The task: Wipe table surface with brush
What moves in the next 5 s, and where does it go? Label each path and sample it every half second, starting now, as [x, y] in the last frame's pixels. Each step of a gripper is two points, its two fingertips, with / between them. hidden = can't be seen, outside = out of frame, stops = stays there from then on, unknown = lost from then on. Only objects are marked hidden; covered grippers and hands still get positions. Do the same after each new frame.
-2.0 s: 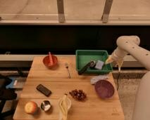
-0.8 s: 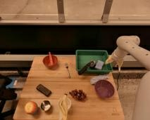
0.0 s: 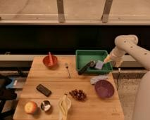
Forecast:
black-handled brush: [87, 67] [87, 67] [87, 67] [87, 67] [87, 67] [87, 67] [87, 67] [87, 67] [88, 65] [89, 63] [89, 64]
robot's right gripper: [106, 63]/[119, 66] [100, 61]/[113, 64] [90, 61]/[103, 63] [80, 65]/[93, 65] [79, 64]/[92, 65] [81, 65]/[94, 66] [84, 65]/[96, 66] [89, 66]/[92, 66] [89, 66]/[92, 66] [90, 62]/[93, 62] [90, 61]/[93, 61]

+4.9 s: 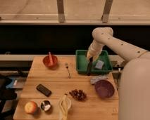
black-handled brush: [90, 63] [85, 69] [83, 72] [80, 76] [78, 80] [77, 85] [80, 86] [77, 84] [76, 85] [78, 85] [80, 83]
robot's right gripper: [90, 60]/[93, 60] [86, 66]/[89, 65] [82, 73]/[85, 71] [82, 74]/[84, 72] [78, 78]/[80, 76] [75, 83]/[77, 81] [80, 85]/[82, 83] [78, 82]/[80, 80] [73, 84]/[75, 82] [80, 87]/[82, 85] [82, 82]/[85, 80]

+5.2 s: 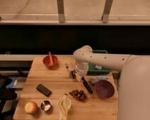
black-handled brush: [82, 82] [74, 81] [77, 86] [80, 86] [77, 85] [74, 85] [79, 84] [75, 80] [72, 84] [79, 85] [79, 84]
robot's right gripper: [81, 80]/[83, 78] [74, 80]/[76, 78] [76, 85]/[78, 82] [80, 85]/[82, 83] [75, 82]/[77, 80] [72, 84]/[74, 82] [79, 84]/[81, 82] [74, 78]/[76, 76] [70, 83]/[72, 81] [81, 85]/[83, 83] [81, 82]/[83, 80]

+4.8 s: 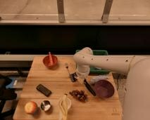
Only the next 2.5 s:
black-handled brush: [83, 84] [74, 82] [77, 85] [87, 87] [85, 84] [82, 84]
robot's right gripper: [83, 83]/[84, 81] [75, 81]/[77, 79] [76, 84]/[78, 82] [87, 86]/[89, 84] [85, 82]/[87, 80] [78, 82]/[80, 80]

